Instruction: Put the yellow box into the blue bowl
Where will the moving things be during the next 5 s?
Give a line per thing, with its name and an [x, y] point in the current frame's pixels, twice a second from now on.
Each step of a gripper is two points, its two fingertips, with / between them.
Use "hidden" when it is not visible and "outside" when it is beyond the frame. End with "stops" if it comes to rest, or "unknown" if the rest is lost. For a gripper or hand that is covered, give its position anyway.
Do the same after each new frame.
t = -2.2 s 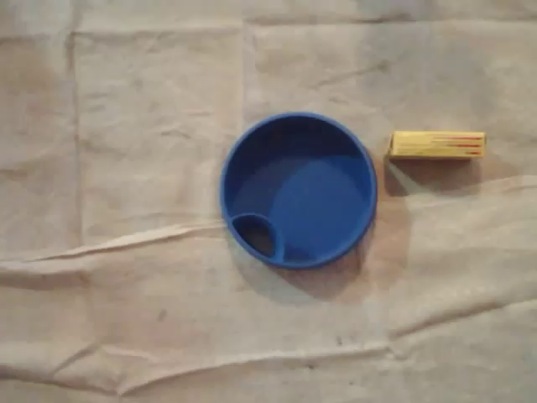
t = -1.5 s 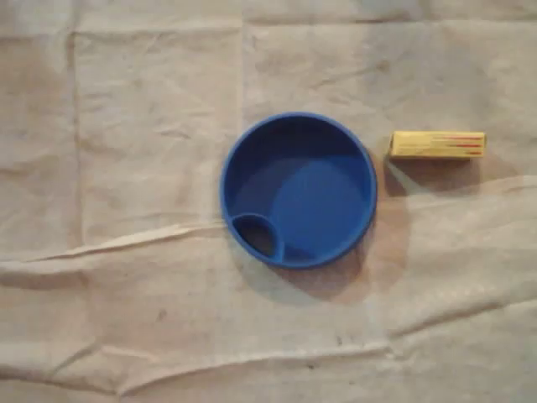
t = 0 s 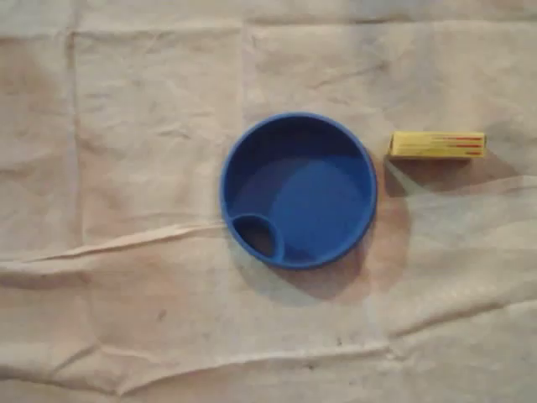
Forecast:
yellow box: [437, 145] [437, 145] [437, 145] [437, 145] [437, 145] [437, 145] [437, 145] [438, 143] [440, 139] [441, 136] [444, 125]
black robot gripper: outside [504, 58]/[501, 46] [512, 139]/[506, 108] [510, 179]/[502, 130] [499, 178]/[493, 128] [489, 182]/[485, 129] [479, 186]/[477, 131] [478, 176]/[476, 129] [479, 164]/[477, 127] [479, 151]/[478, 125] [489, 139]/[486, 112]

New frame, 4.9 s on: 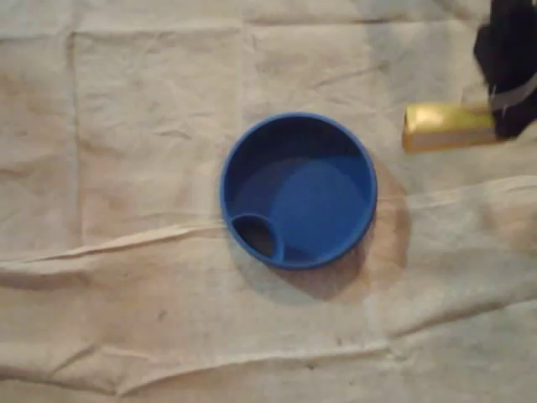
yellow box: [458, 125] [382, 129] [280, 154] [264, 181] [286, 178] [314, 208] stops
black robot gripper: [502, 139]/[498, 112] [430, 147]/[430, 118] [323, 175]/[328, 145] [304, 202]/[310, 171] [324, 198]/[329, 163] [330, 227]/[338, 161] [341, 167]/[349, 111] [348, 132]/[355, 81] outside outside outside

